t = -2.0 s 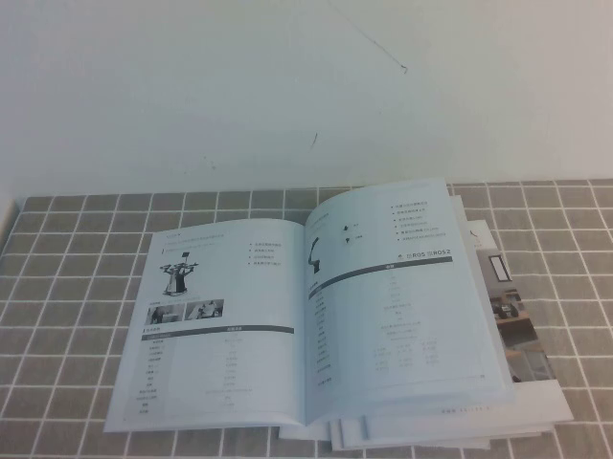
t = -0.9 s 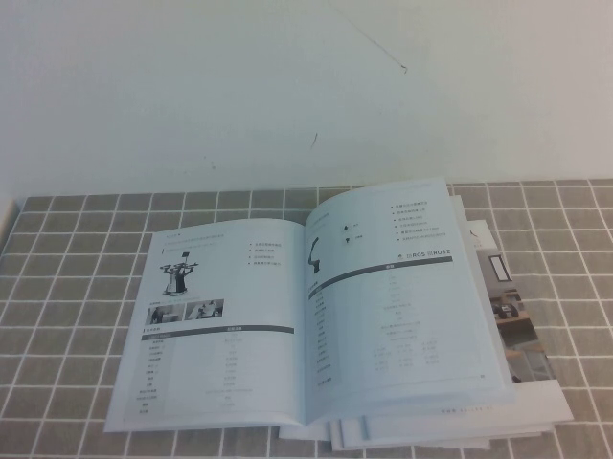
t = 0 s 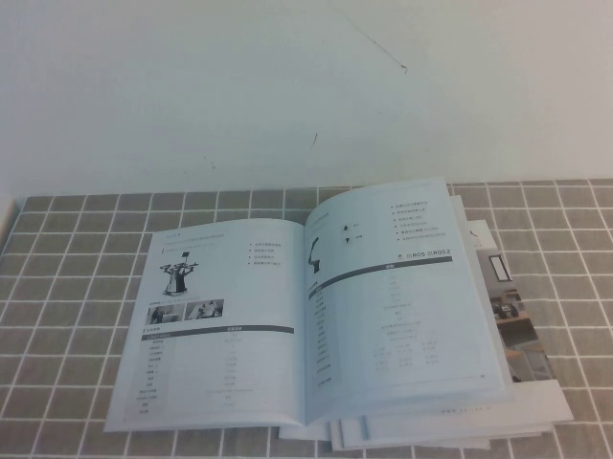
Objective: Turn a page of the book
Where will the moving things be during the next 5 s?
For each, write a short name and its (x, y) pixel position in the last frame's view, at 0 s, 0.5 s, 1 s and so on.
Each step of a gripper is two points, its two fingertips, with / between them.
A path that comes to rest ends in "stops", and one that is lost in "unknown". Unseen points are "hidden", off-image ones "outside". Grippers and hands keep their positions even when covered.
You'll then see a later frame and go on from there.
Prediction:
robot's left gripper: outside outside outside outside (174, 289)/(174, 289) (225, 342)/(225, 342) (219, 361)/(219, 361) stops
robot's right gripper: outside outside outside outside (504, 276)/(504, 276) (412, 290)/(430, 280) (428, 288)/(452, 282) (457, 296)/(481, 294) (455, 290)/(478, 290) (445, 279)/(467, 278) (446, 297)/(467, 297)

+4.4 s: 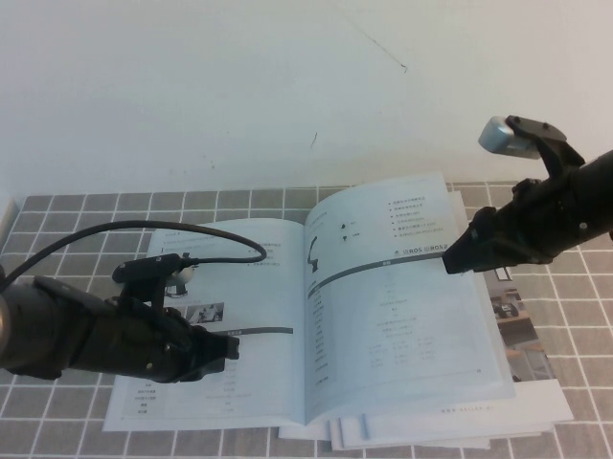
printed book page: (392, 292) (393, 295) (394, 298) (396, 301) (397, 306) (396, 301) (394, 297) (393, 295) (388, 287) (370, 273) (327, 261)
robot's right gripper: (447, 265)/(469, 264) (443, 298)/(465, 298) (448, 301)/(469, 302) (454, 309)/(475, 308) (448, 324)/(469, 325) (464, 315)/(483, 318) (456, 285)/(475, 289) (452, 305)/(470, 309) (439, 268)/(454, 275) (395, 246)/(406, 256) (331, 207)/(342, 215)

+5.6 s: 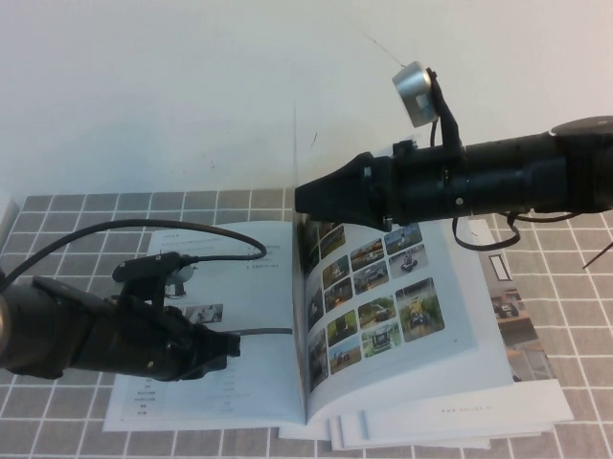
printed book page: (299, 259) (282, 264) (266, 270) (265, 267) (246, 276) (216, 322) stops
robot's left gripper: (221, 359)/(221, 359) (223, 357)/(223, 357) (223, 311)/(223, 311) (217, 279)/(217, 279) (208, 251)/(208, 251) (232, 281)/(232, 281) (269, 339)/(269, 339) (272, 357)/(272, 357) (267, 279)/(267, 279) (27, 224)/(27, 224) outside
robot's right gripper: (296, 201)/(308, 209) (279, 220)/(291, 224) (321, 270)/(324, 269) (326, 306)/(329, 305) (290, 311)/(293, 311) (297, 310)/(298, 310) (363, 337)/(363, 337) (381, 355)/(381, 355) (405, 269)/(405, 269) outside outside

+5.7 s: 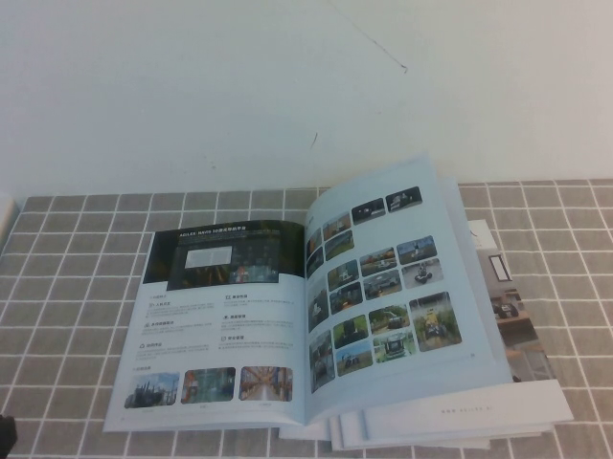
robot's left gripper: (7, 425)/(7, 425) (7, 424)/(7, 424) outside outside outside stops

